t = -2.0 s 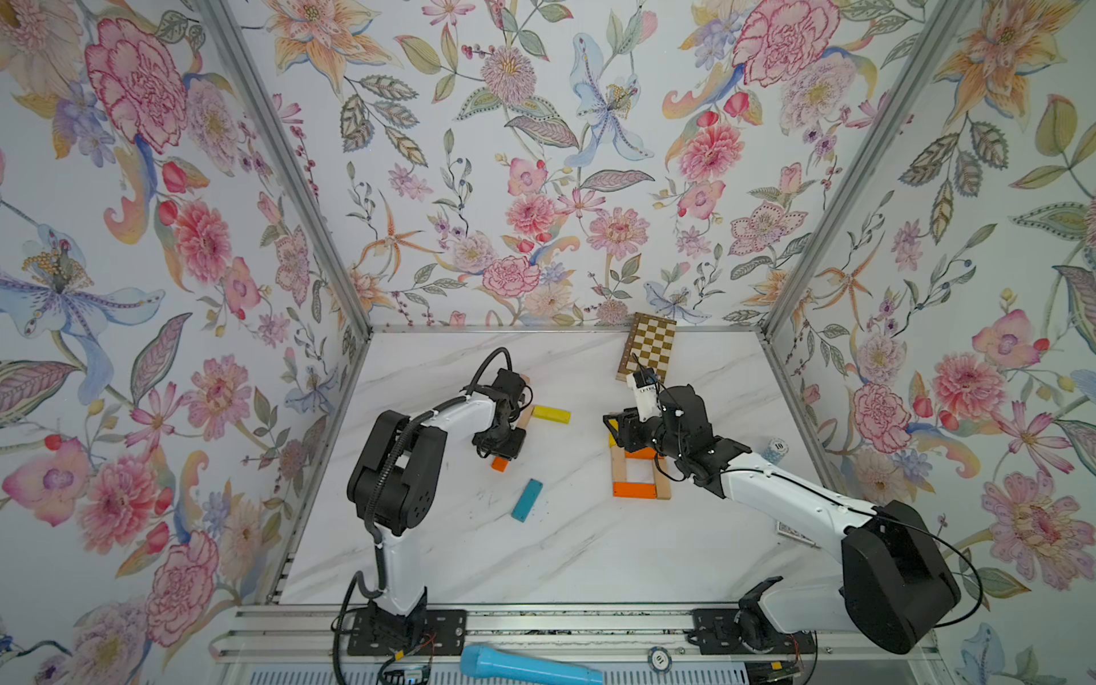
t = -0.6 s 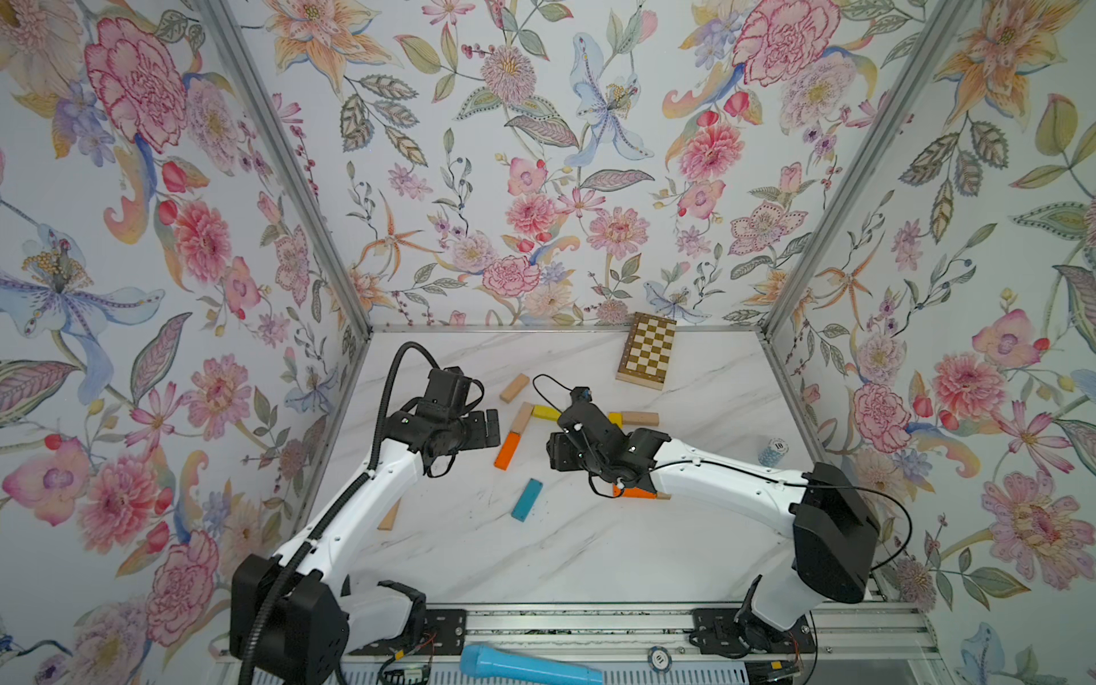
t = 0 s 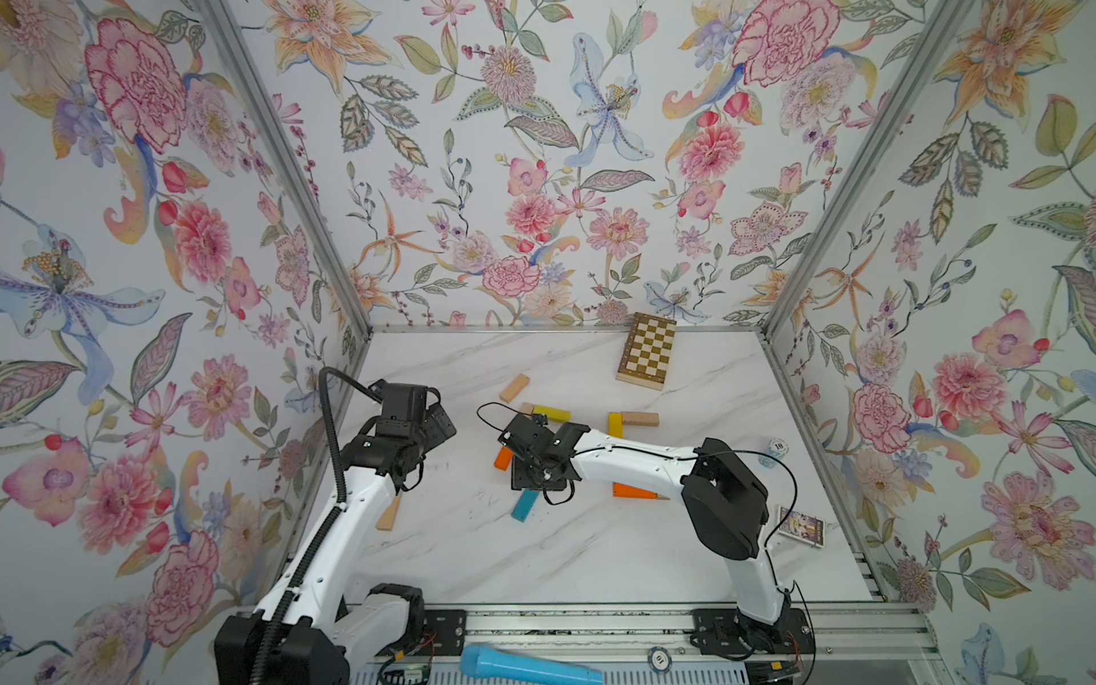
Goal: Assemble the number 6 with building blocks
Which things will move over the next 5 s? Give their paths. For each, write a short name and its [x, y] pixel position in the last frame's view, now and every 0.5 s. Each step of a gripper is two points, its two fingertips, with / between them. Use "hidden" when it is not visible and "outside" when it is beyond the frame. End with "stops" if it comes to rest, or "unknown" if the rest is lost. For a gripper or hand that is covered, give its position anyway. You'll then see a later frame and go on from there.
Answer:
teal block: [526, 500] [526, 500] [545, 482] [564, 464] [574, 441] [569, 418] [563, 426] [556, 430] [551, 437] [546, 445] [540, 452]
robot's left gripper: [398, 445]/[440, 419] [401, 447]/[442, 421] [400, 447]/[440, 419] [409, 442]/[449, 418] [406, 440]/[446, 418] [415, 429]/[456, 414] [407, 412]/[450, 400] [407, 424]/[451, 416] stops
robot's right gripper: [516, 479]/[542, 480] [514, 499]/[540, 498] [521, 502]/[536, 500] [547, 487]/[557, 481] [576, 440]/[584, 434] [565, 422]/[571, 414] [562, 435]/[567, 427] [555, 437]/[559, 429] [550, 443]/[555, 434] [545, 450]/[549, 441] [537, 461]/[541, 452]

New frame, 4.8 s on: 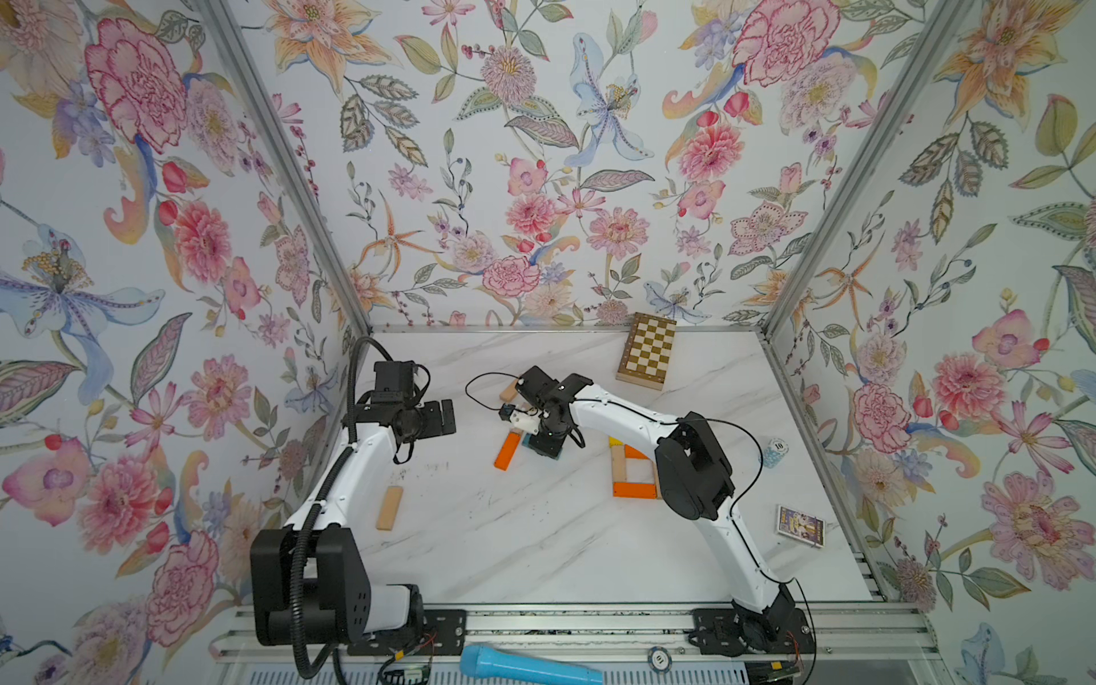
robot's left gripper: [408, 425]/[452, 418] [408, 426]/[452, 418] [409, 426]/[452, 418] [410, 426]/[453, 418] [410, 426]/[453, 418] [410, 426]/[453, 419] [411, 426]/[454, 418] [468, 382]/[502, 388] [496, 372]/[518, 380] [506, 380]/[526, 390] [509, 386]/[520, 391]
robot's right gripper: [539, 452]/[543, 444] [536, 463]/[540, 455] [534, 463]/[538, 453] [534, 459]/[539, 449] [534, 458]/[540, 447] [533, 457]/[541, 441] [531, 445]/[541, 429] [592, 422]/[610, 413] [599, 415]/[617, 407] stops

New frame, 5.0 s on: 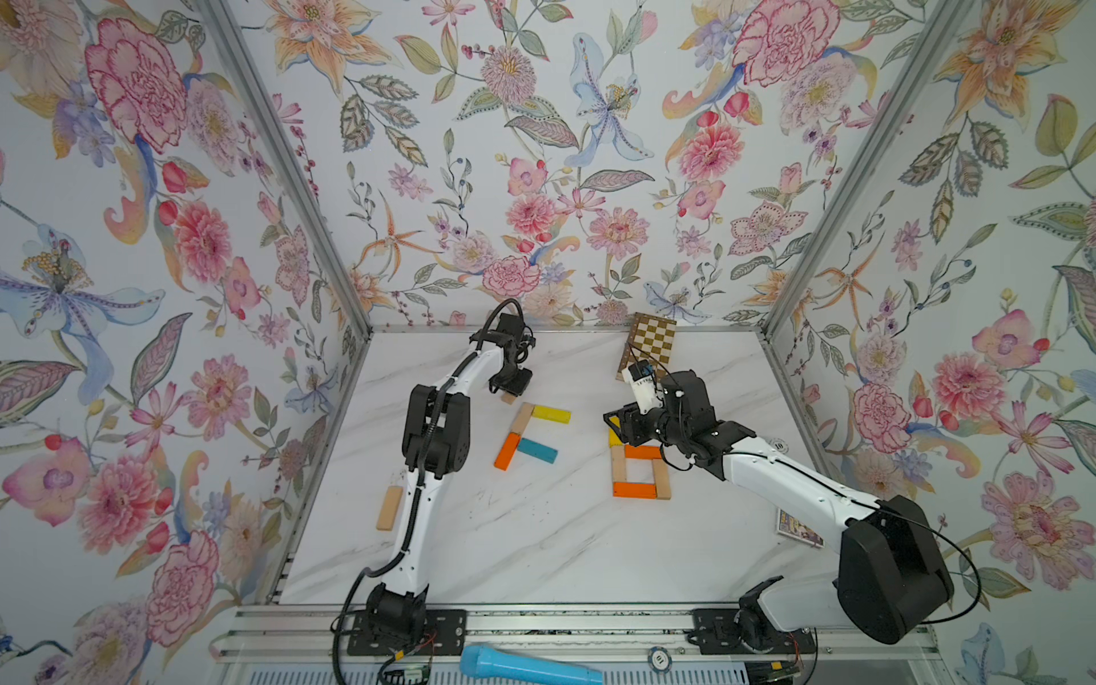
plain wooden block: [512, 389] [486, 396] [509, 454] [531, 497] [533, 500] [539, 491] [538, 485] stops
robot's left gripper: [509, 387]/[520, 391] [479, 395]/[491, 398] [504, 442]/[518, 445] [525, 492]/[539, 496] [529, 496]/[542, 501] [533, 486]/[545, 492] [532, 481]/[544, 486] [533, 478]/[545, 484] [532, 476]/[545, 482] [522, 477]/[548, 488] [464, 432]/[509, 436]

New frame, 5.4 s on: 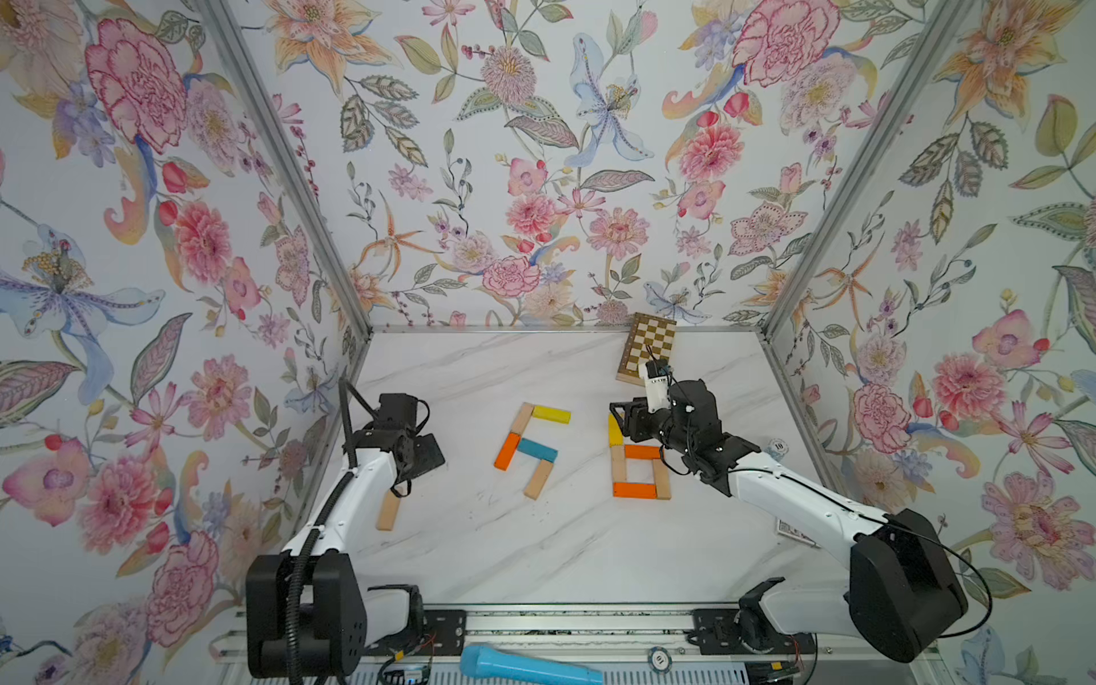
plain wooden block: [389, 509] [389, 509] [389, 509] [393, 508] [404, 505] [418, 502] [424, 502] [439, 500] [450, 496] [452, 494] [462, 492]
robot's left gripper: [386, 481]/[430, 459] [358, 519]/[393, 480] [362, 545]/[389, 500] [359, 520]/[389, 481] [398, 500]/[427, 465] [414, 505]/[444, 470] [395, 507]/[425, 470] [423, 507]/[453, 472] [444, 505]/[473, 471] [441, 504]/[460, 478] [446, 497]/[454, 486]
robot's right gripper: [611, 406]/[632, 401] [605, 414]/[625, 409] [602, 415]/[622, 409] [609, 415]/[628, 408] [608, 415]/[628, 409] [607, 415]/[626, 408] [603, 418]/[622, 410] [606, 421]/[626, 413] stops

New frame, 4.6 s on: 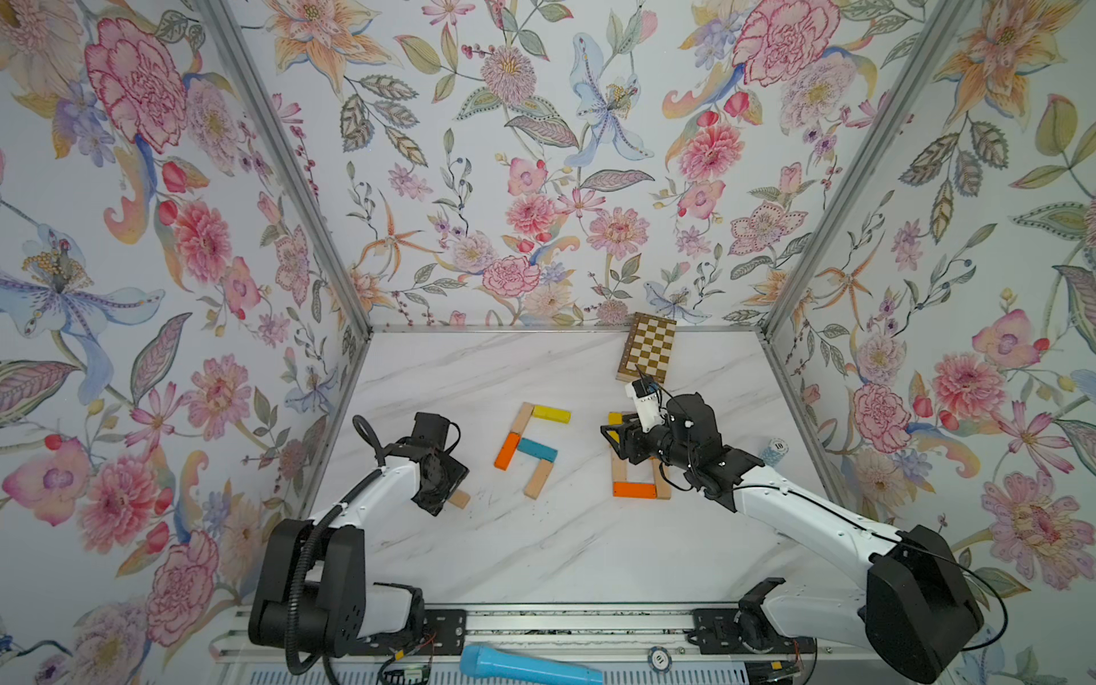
plain wooden block: [452, 493] [464, 491] [476, 490] [488, 488] [498, 484] [502, 483] stops
robot's left gripper: [440, 503]/[459, 478] [447, 496]/[455, 485] [469, 508]/[476, 496] [485, 493]/[492, 481] [495, 491]/[501, 479] [499, 490]/[505, 478] [502, 488]/[508, 476] [503, 486]/[509, 475] [502, 489]/[513, 470] [500, 482]/[517, 452] [464, 450]/[496, 419]
robot's right gripper: [602, 429]/[622, 420] [610, 425]/[631, 415] [631, 416]/[654, 410] [635, 417]/[658, 411] [637, 418]/[660, 412] [638, 418]/[661, 412] [637, 419]/[661, 413] [637, 420]/[660, 413] [637, 420]/[660, 414] [636, 420]/[659, 414] [624, 420]/[658, 412]

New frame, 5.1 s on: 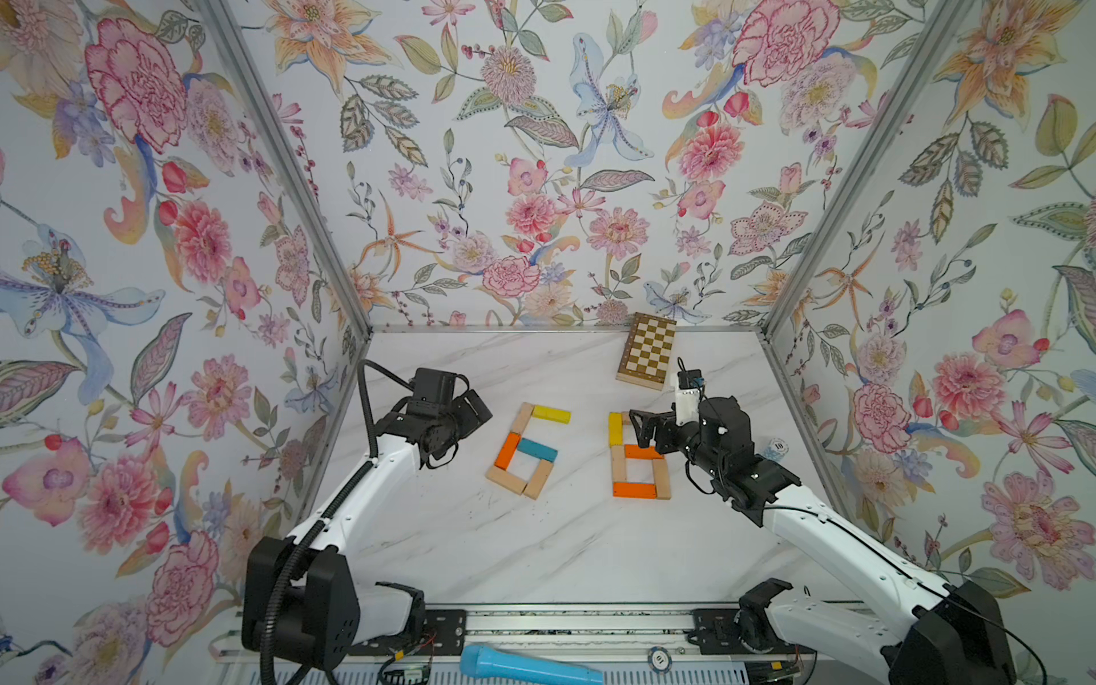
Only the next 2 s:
robot's left gripper: [449, 435]/[483, 408] [400, 405]/[445, 400] [390, 431]/[432, 424] [390, 420]/[434, 413] [389, 420]/[433, 412]
robot's right gripper: [633, 412]/[673, 406] [718, 411]/[763, 420] [721, 438]/[766, 447] [713, 424]/[755, 431] [723, 416]/[766, 426]

